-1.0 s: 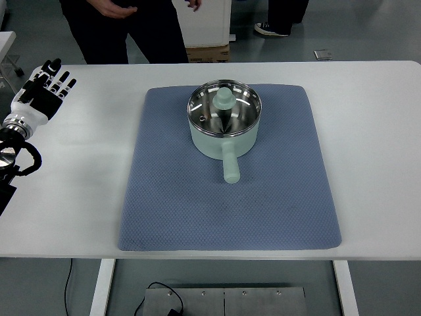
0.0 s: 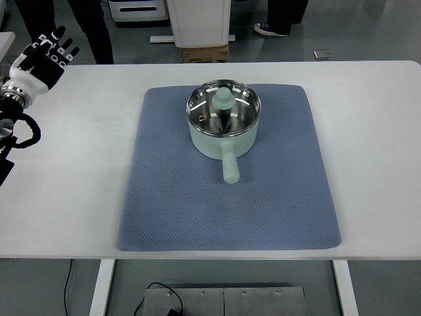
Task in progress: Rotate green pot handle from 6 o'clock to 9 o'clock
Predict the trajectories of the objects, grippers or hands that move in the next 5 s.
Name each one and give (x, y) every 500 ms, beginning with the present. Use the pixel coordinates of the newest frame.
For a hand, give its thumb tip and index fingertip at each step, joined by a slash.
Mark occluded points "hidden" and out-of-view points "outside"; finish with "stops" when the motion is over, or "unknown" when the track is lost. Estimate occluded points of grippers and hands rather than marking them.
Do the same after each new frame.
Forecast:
green pot with glass lid: (224, 123) (224, 123) (224, 123) (224, 123) (224, 123) (224, 123) (222, 123) (220, 122) (218, 122) (216, 121) (214, 120)
black and white robot hand: (62, 28)/(53, 34) (134, 83)/(140, 70) (205, 137)/(226, 107) (275, 191)/(312, 143) (253, 201)/(291, 157) (235, 207)/(276, 167) (221, 206)/(262, 168) (209, 199)/(250, 162) (195, 197)/(236, 159) (181, 189)/(221, 151) (163, 182)/(201, 145)

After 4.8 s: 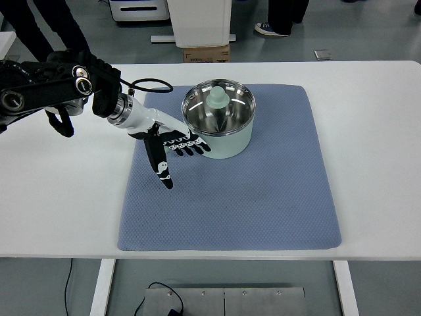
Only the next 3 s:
black and white robot hand: (170, 188)/(210, 150) (155, 175)/(190, 138) (153, 168)/(189, 131) (151, 162)/(187, 124) (172, 150)/(208, 108) (201, 108)/(230, 71) (210, 11)/(216, 1)

